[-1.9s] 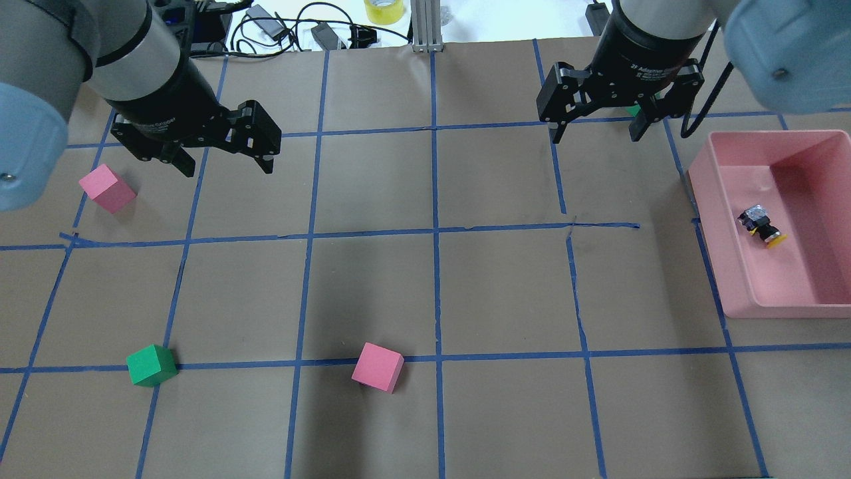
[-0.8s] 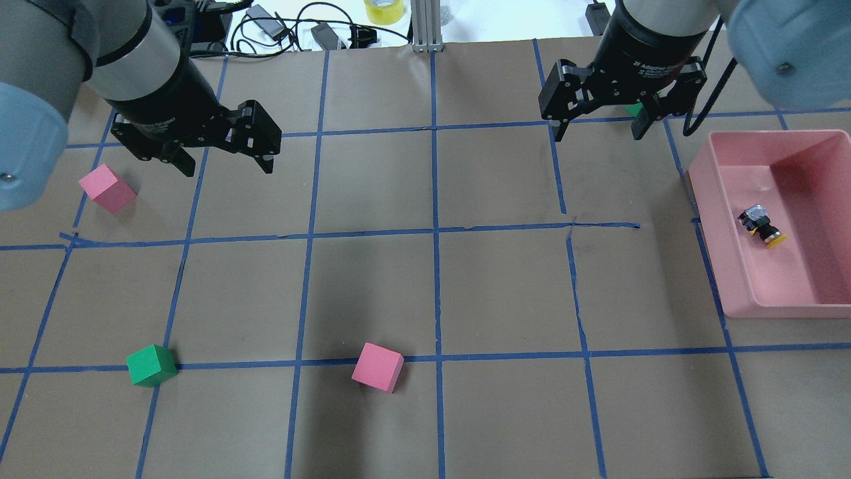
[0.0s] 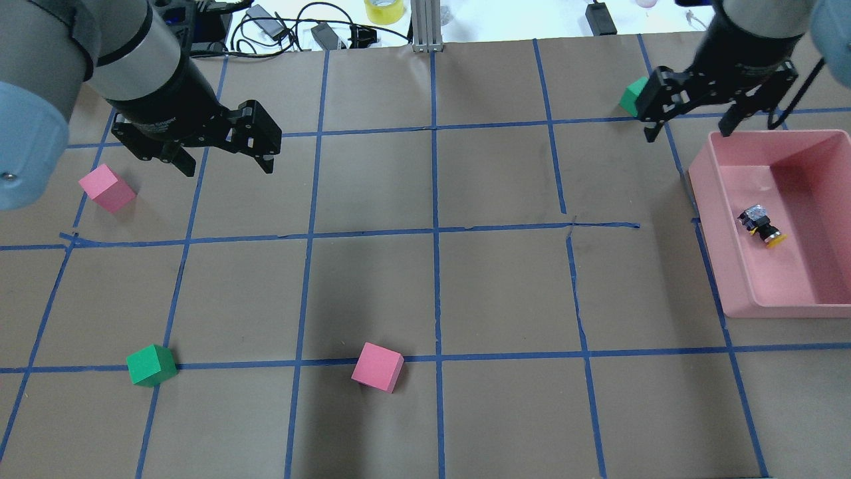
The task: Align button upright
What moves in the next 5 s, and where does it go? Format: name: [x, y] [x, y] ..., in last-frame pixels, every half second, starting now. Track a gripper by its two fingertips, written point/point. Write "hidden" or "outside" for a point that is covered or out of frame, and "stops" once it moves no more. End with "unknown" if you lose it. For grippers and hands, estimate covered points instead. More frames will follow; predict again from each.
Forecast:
black push button with yellow cap: [761, 225] [761, 225] [761, 225] [761, 225] [761, 225] [761, 225] [761, 225] [778, 215] [815, 182] [784, 160] [694, 150]
robot's right gripper: [659, 137]/[727, 132] [761, 146]/[820, 134] [783, 169]/[836, 160] [757, 200]/[808, 200] [739, 223]/[788, 221] [737, 225]/[785, 223] [736, 227]/[779, 228] [757, 215]/[779, 216] [802, 184]/[828, 184] [756, 148]/[782, 148] [599, 160]/[622, 159]

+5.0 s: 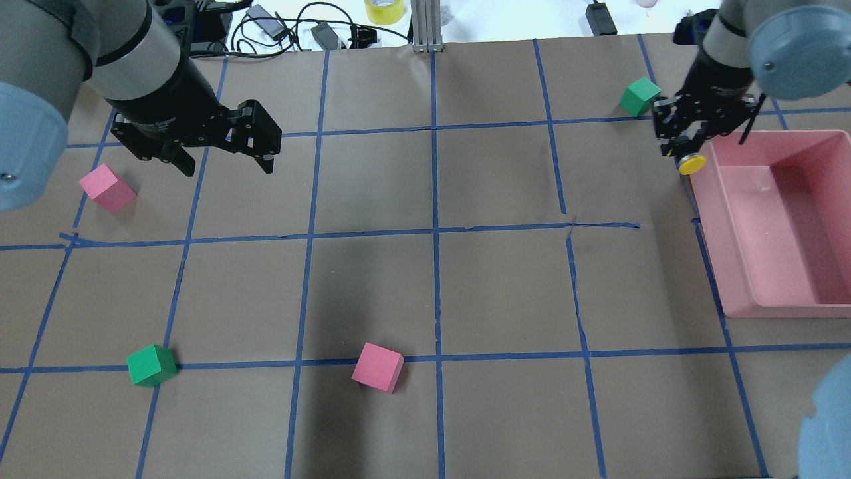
black push button with yellow cap: [686, 149] [577, 172] [471, 194] [429, 199] [422, 197] stops
robot's left gripper: [192, 166]/[266, 164] [192, 166]/[266, 164] [192, 166]/[266, 164] [192, 166]/[266, 164] [191, 166]/[265, 164] [191, 165]/[265, 163] [193, 164]/[267, 161] [206, 163]/[277, 160] [252, 162]/[317, 159] [300, 179]/[357, 176] [336, 192]/[388, 189]
robot's right gripper: [589, 163]/[612, 162] [491, 186]/[512, 187] [442, 200]/[461, 201] [415, 198]/[434, 200] [412, 199]/[431, 200] [411, 196]/[430, 198] [401, 181]/[445, 186] [455, 161]/[506, 161] [545, 150]/[604, 144] [586, 151]/[652, 140] [586, 138]/[653, 126]

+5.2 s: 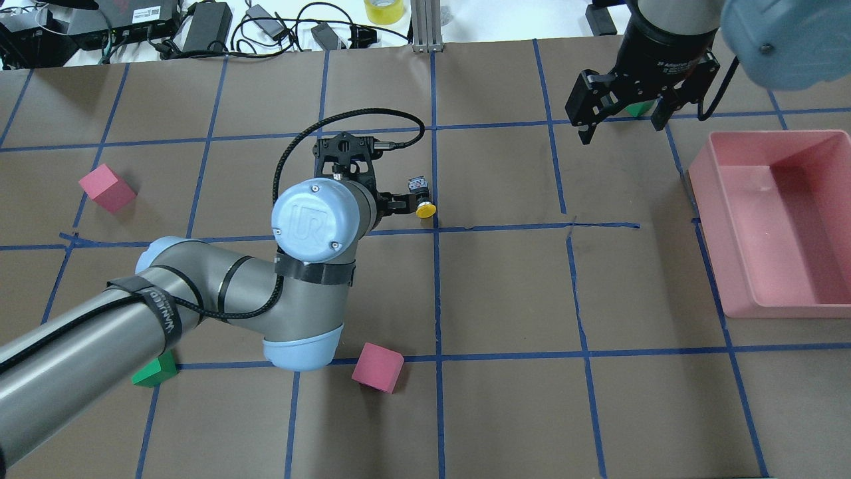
black push button with yellow cap: [422, 197] hidden hidden hidden hidden hidden hidden [418, 200] [425, 211] [432, 222] [436, 227]
robot's left gripper: [346, 196]/[396, 192] [373, 200]/[414, 193] [384, 196]/[420, 189] [390, 194]/[424, 187] [399, 192]/[421, 188] [403, 182]/[423, 179] [393, 170]/[414, 168] [398, 192]/[419, 186] [428, 212]/[446, 199] [421, 220]/[436, 206] [422, 223]/[437, 209]

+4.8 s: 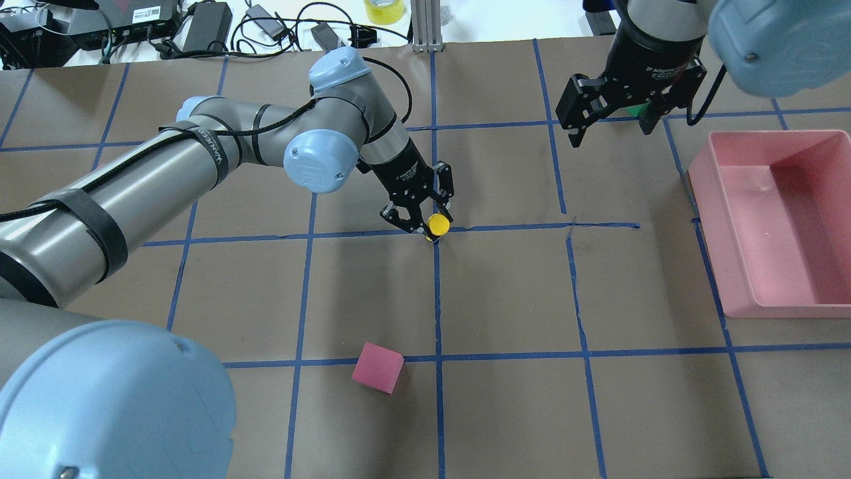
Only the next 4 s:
robot's left gripper: [420, 222]/[436, 208] [421, 222]/[437, 208] [420, 222]/[437, 208] [397, 212]/[435, 184] [343, 203]/[395, 181] [273, 195]/[339, 193] [208, 153]/[280, 166] [184, 135]/[255, 144] [187, 137]/[259, 141]

